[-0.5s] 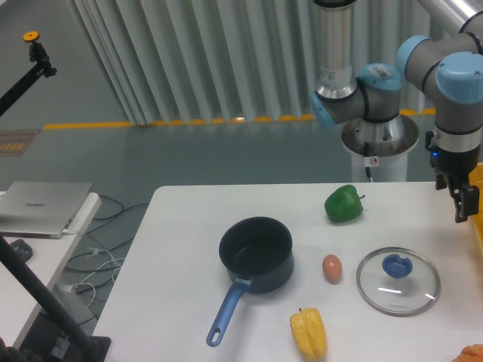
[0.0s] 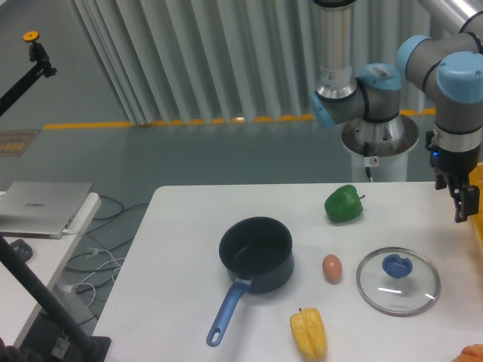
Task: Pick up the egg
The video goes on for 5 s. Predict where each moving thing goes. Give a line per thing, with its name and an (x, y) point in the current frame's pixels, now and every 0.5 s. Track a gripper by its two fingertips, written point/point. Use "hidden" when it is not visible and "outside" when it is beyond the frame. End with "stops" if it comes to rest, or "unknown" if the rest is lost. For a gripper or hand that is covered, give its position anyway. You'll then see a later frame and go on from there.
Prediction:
robot gripper: (440, 189)/(460, 221) (426, 190)/(453, 219) (412, 191)/(446, 216) (363, 207)/(398, 230) (328, 230)/(365, 248) (318, 246)/(357, 261) (314, 254)/(353, 270) (314, 258)/(352, 274) (315, 261)/(353, 277) (316, 265)/(353, 280) (318, 266)/(351, 279)

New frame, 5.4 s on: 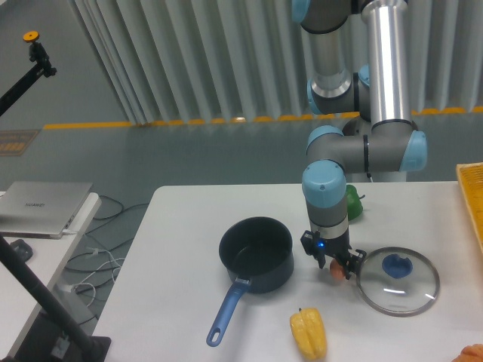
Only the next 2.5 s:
brown egg: (337, 269) (335, 269) (334, 268) (337, 263) (358, 253) (389, 235)
robot gripper: (321, 268)/(348, 278) (325, 269)/(345, 278) (324, 269)/(344, 277) (326, 265)/(347, 274) (347, 253)/(369, 262) (377, 234)/(398, 246)

